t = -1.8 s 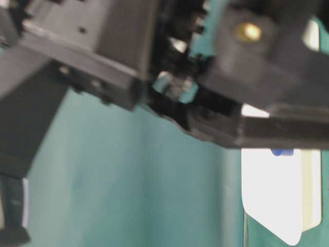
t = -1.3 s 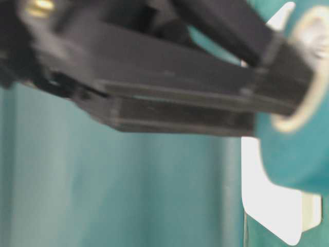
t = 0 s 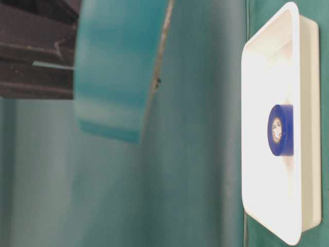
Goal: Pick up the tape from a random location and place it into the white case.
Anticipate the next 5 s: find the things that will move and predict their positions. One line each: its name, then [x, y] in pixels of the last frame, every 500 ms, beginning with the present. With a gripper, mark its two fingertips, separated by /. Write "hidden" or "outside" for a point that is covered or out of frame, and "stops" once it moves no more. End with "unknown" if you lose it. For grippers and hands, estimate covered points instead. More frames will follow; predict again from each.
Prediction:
teal tape roll: [122, 45] [126, 48] [130, 52] [137, 63] [156, 103] [165, 118] [162, 111] [164, 90] [168, 56] stops
right gripper: [121, 69]/[118, 87] [124, 74]/[121, 92] [128, 79]/[124, 97] [135, 88]/[131, 105] [154, 114]/[152, 125] [165, 120]/[163, 123] [163, 111]/[162, 110] [164, 89]/[163, 89] [168, 56]/[167, 57] stops

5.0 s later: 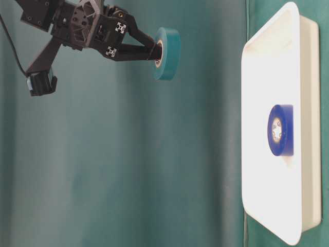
teal tape roll: [167, 54] [168, 53] [194, 59] [243, 71] [270, 74] [280, 75] [286, 77] stops
right gripper: [167, 54]/[166, 55] [168, 54]/[167, 54] [193, 59]/[192, 60] [242, 71]/[240, 72] [267, 74]/[264, 76] [268, 73]/[265, 77] [240, 71]/[237, 76] [196, 71]/[192, 76] [196, 86]/[191, 93] outside outside

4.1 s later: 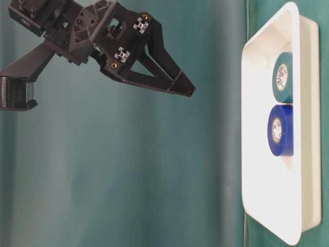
left gripper: outside outside outside outside outside outside [174, 246]/[169, 243] [167, 137]/[159, 129] outside outside outside

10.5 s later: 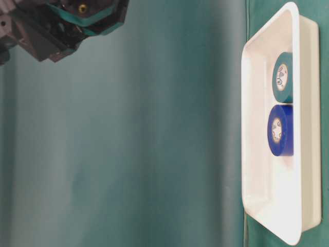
black tape roll: hidden hidden hidden [215, 0] [198, 99] [193, 200] [187, 216] [177, 205] [169, 203] [168, 206] [168, 206]
left gripper: outside outside outside outside [211, 126]/[202, 118] [208, 209]/[200, 199] [200, 221]/[192, 213] [187, 203]/[181, 199] [177, 197]/[173, 195] stops

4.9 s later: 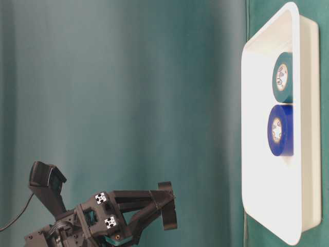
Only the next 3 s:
black tape roll: [168, 206] [168, 206] [181, 199] [248, 195] [269, 192] [281, 184] [283, 184]
left gripper: [175, 197]/[171, 197] [175, 197]/[171, 197] [189, 189]/[184, 189] [258, 186]/[253, 185] [281, 183]/[275, 183] [289, 175]/[278, 183] [283, 175]/[269, 188]

